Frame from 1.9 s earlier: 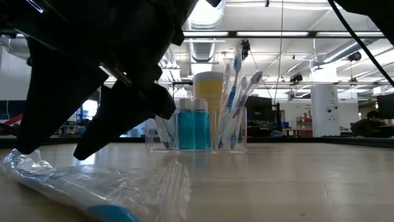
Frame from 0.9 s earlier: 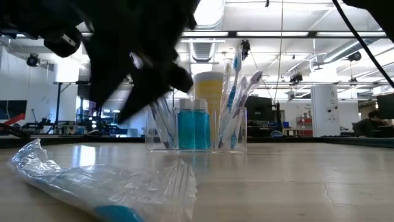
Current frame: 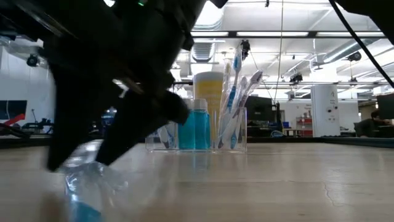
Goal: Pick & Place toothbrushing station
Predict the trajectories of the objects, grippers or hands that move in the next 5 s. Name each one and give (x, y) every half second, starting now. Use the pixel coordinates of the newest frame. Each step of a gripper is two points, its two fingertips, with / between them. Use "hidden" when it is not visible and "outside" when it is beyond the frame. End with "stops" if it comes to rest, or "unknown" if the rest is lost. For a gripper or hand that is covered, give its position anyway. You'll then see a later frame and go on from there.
wrapped blue and white toothbrush: (94, 186) (182, 174) (203, 171) (176, 137) (148, 103) (133, 66) (169, 22) (209, 47) (223, 80) (218, 97) (219, 103)
robot's right gripper: (59, 177)/(99, 177) (140, 196)/(151, 181) (127, 139)/(153, 141) (129, 178)/(155, 172) (145, 175)/(146, 175) (104, 36)/(104, 36) outside (222, 16)/(222, 17) (232, 62)/(232, 62) (218, 86)/(218, 86) (218, 91)/(218, 91)

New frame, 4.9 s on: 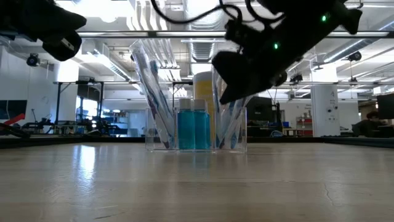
wrapped blue and white toothbrush: hidden hidden hidden hidden hidden (9, 170) (62, 167) (75, 166) (113, 167) (169, 160) (181, 158)
robot's left gripper: (81, 16)/(80, 15) (69, 2)/(68, 1) (70, 19)/(70, 19) (78, 13)/(78, 13) (77, 27)/(76, 26) (77, 30)/(76, 29) (77, 29)/(76, 29) (80, 30)/(80, 29) stops
robot's right gripper: (222, 102)/(222, 102) (170, 11)/(179, 22) (79, 11)/(103, 34) outside/(0, 96) outside outside/(49, 192) (137, 156)/(148, 150) (73, 70)/(82, 71) (74, 181)/(75, 181) (204, 159)/(204, 159) (138, 69)/(140, 70)

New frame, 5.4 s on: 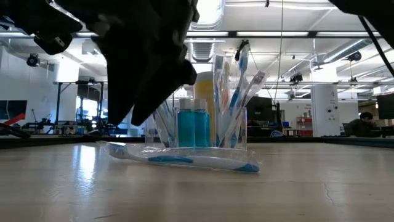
wrapped blue and white toothbrush: (181, 158) (185, 158) (184, 157) (153, 105) (115, 40) (85, 11) (89, 19) (104, 22) (109, 22) (112, 23) (118, 27)
robot's left gripper: (80, 31)/(79, 30) (80, 32)/(79, 31) (80, 35)/(79, 34) (79, 38)/(78, 37) (69, 22)/(67, 21) (76, 12)/outside outside (103, 10)/outside (122, 8)/outside outside outside
robot's right gripper: (116, 118)/(136, 120) (143, 166)/(159, 160) (148, 186)/(154, 183) (107, 125)/(108, 125) outside outside outside outside stops

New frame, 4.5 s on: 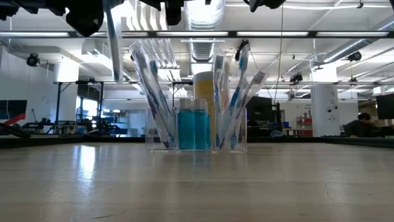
wrapped blue and white toothbrush: (112, 23) (118, 27) (124, 30) (130, 34) (143, 64) (151, 84) (154, 91) stops
robot's left gripper: outside outside outside outside (136, 38)/(137, 37) (149, 59)/(149, 58) (156, 85)/(157, 84) (154, 90)/(154, 88) (144, 74)/(139, 66) (109, 30)/(99, 20) (81, 9)/(81, 9)
robot's right gripper: outside outside outside outside outside outside outside outside outside outside (287, 12)/(287, 13)

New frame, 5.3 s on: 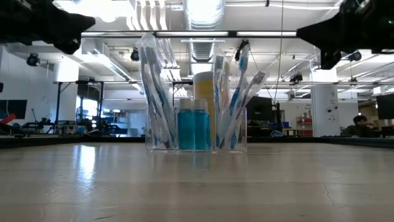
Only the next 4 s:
robot's left gripper: (92, 23)/(92, 23) (89, 47)/(89, 47) (88, 50)/(88, 50) (92, 53)/(92, 53) stops
robot's right gripper: (295, 32)/(295, 32) (302, 41)/(302, 41) (312, 50)/(312, 51) stops

